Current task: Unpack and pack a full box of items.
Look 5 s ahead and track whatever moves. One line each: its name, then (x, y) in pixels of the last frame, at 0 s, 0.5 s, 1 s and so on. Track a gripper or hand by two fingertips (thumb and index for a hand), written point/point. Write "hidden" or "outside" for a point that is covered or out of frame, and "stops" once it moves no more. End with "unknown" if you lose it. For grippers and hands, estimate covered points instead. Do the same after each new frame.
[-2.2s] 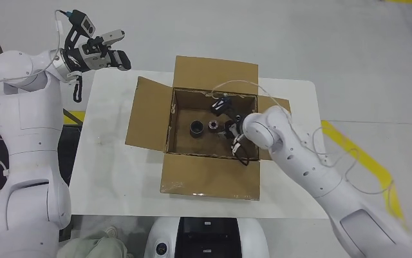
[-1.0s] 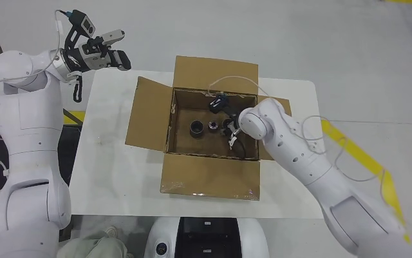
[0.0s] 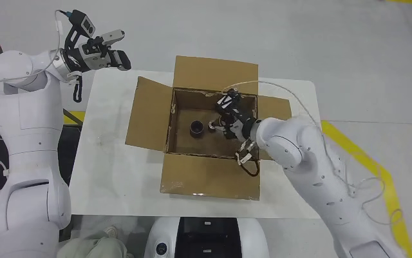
dark metal sleeve: (226, 123) (250, 120) (273, 118) (294, 121) (308, 126) (310, 130) (310, 133) stops
robot's right gripper: (216, 128)/(228, 117) (230, 120)/(245, 110) (262, 118)/(278, 113) (289, 119)/(307, 118) (302, 121)/(320, 124) (304, 127)/(319, 131) (303, 129)/(317, 134) (302, 129)/(316, 135) (299, 127)/(320, 135) (302, 117)/(332, 128) (304, 112)/(336, 124)

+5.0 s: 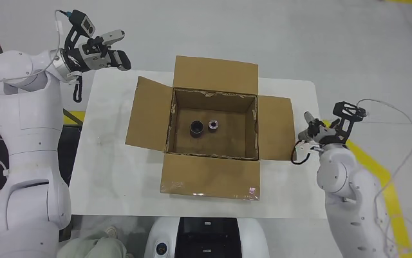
robot's right gripper: (304, 112)/(336, 124) (279, 113)/(312, 119) (240, 114)/(276, 108) (207, 121)/(239, 107) (202, 136)/(224, 119) (205, 134)/(225, 118) (206, 133)/(223, 119) (204, 131)/(221, 119) (208, 126)/(213, 122) (208, 122)/(214, 117) (208, 120)/(215, 115)

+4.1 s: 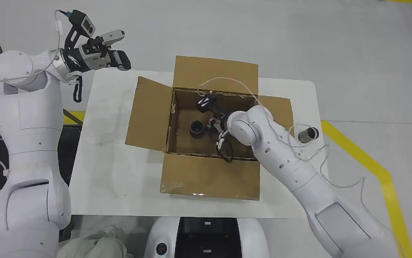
small silver bushing: (213, 124) (214, 122) (214, 120) (220, 120) (243, 124) (266, 128) (298, 134) (312, 150) (313, 159) (310, 155) (308, 153)
robot's right gripper: (208, 125)/(213, 121) (208, 121)/(215, 117) (209, 120)/(216, 115) (209, 120)/(216, 115) (222, 117)/(230, 112) (256, 125)/(265, 122) (293, 132)/(302, 132) (308, 147)/(317, 148) (309, 155)/(317, 157) (303, 153)/(311, 155) (302, 150)/(309, 151)

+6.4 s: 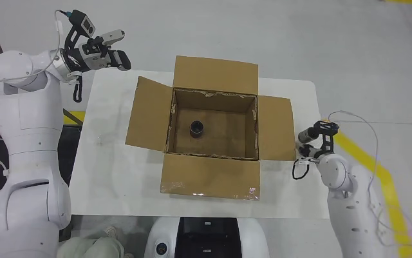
robot's right gripper: (292, 143)/(323, 150) (302, 137)/(342, 144) (283, 124)/(331, 120) (235, 127)/(276, 112) (215, 133)/(251, 114) (209, 134)/(243, 114) (198, 136)/(227, 115) (197, 135)/(225, 114) (194, 134)/(221, 113) (188, 132)/(212, 108) (186, 138)/(209, 114)

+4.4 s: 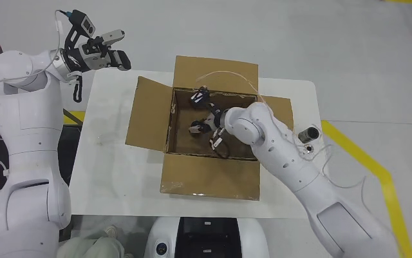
dark metal sleeve: (196, 129) (196, 129) (196, 129) (197, 127) (200, 123) (209, 121) (214, 121) (218, 121) (239, 125) (261, 129) (285, 140)
robot's right gripper: (189, 131)/(213, 107) (186, 138)/(209, 113) (185, 139)/(206, 116) (187, 130)/(196, 120) (190, 127)/(200, 116) (200, 123)/(212, 113) (205, 124)/(216, 114) (204, 124)/(216, 114) (216, 126)/(229, 115) (248, 130)/(264, 121) (284, 136)/(301, 131)

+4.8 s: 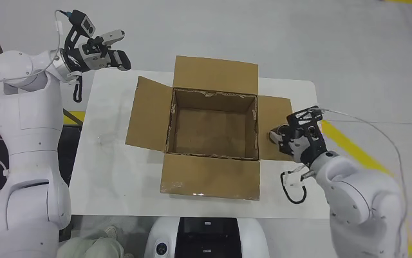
dark metal sleeve: (280, 134) (292, 148) (305, 162) (308, 167) (306, 167) (306, 164) stops
robot's right gripper: (270, 132)/(287, 126) (299, 143)/(317, 142) (306, 160)/(322, 161) (300, 163)/(314, 164) (299, 161)/(313, 163) (299, 158)/(313, 160) (299, 156)/(312, 159) (291, 156)/(323, 162) (302, 160)/(339, 166) (298, 162)/(334, 168) (292, 161)/(327, 167)

